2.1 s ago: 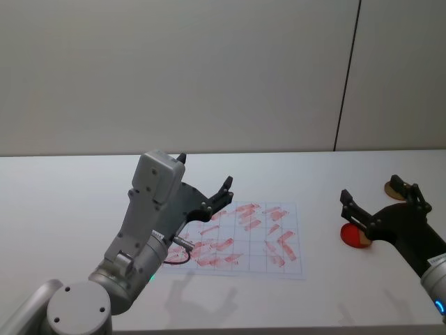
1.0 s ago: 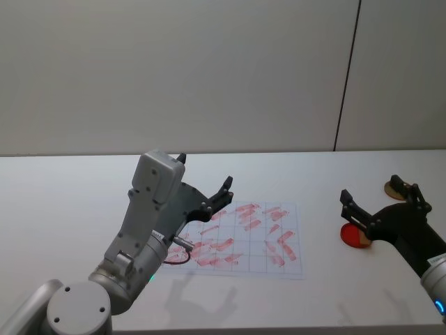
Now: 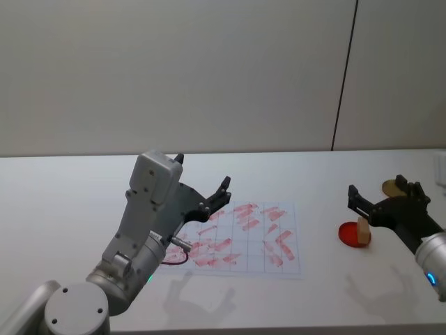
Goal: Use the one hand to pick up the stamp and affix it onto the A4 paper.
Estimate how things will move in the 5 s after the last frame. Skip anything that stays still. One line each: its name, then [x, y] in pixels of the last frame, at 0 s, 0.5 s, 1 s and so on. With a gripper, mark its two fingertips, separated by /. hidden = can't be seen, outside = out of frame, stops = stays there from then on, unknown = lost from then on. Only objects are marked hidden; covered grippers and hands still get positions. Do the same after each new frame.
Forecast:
wooden stamp: [365, 231] [365, 231] [365, 231] [365, 231] [365, 231] [365, 231] [362, 230] [359, 226] [356, 222] [354, 224] [353, 229]
right gripper: [351, 187]/[399, 177] [356, 193]/[403, 187] [360, 202]/[405, 201] [356, 209]/[401, 210] [349, 216]/[392, 216] [351, 222]/[379, 222] [356, 223]/[370, 222] [353, 219]/[367, 218] [350, 214]/[364, 213] [349, 216]/[363, 214] [348, 222]/[362, 220]

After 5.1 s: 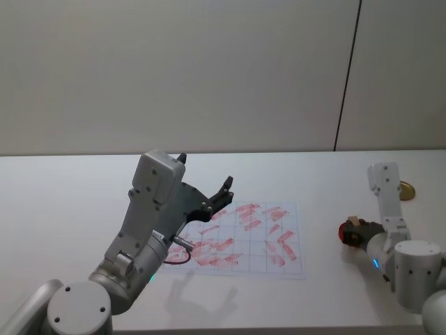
wooden stamp: [353, 230] [353, 232] [352, 222] [344, 205] [317, 197] [280, 219] [259, 238] [252, 244] [250, 248] [256, 250] [257, 235]
right gripper: [348, 223]/[362, 221] [347, 225]/[362, 223] [346, 216]/[360, 214] [338, 199]/[352, 197] [310, 191]/[324, 188] [274, 213]/[287, 209] [252, 232]/[266, 226] [245, 238]/[259, 233] [244, 242]/[257, 237] [249, 244]/[263, 239] [250, 230]/[264, 225]

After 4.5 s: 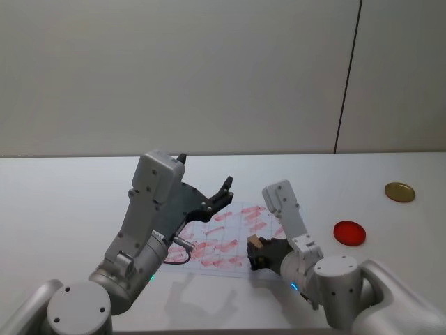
wooden stamp: [256, 250] [257, 235] [258, 220] [265, 207] [296, 201] [326, 195] [344, 205] [350, 216] [355, 223] [358, 227] [358, 227]
right gripper: [249, 244]/[263, 239] [250, 230]/[264, 225] [251, 215]/[265, 210] [258, 202]/[272, 197] [289, 195]/[303, 191] [320, 188]/[335, 185] [339, 198]/[353, 196] [344, 208]/[358, 207] [343, 211]/[365, 209] [342, 204]/[373, 201] [345, 184]/[384, 181]

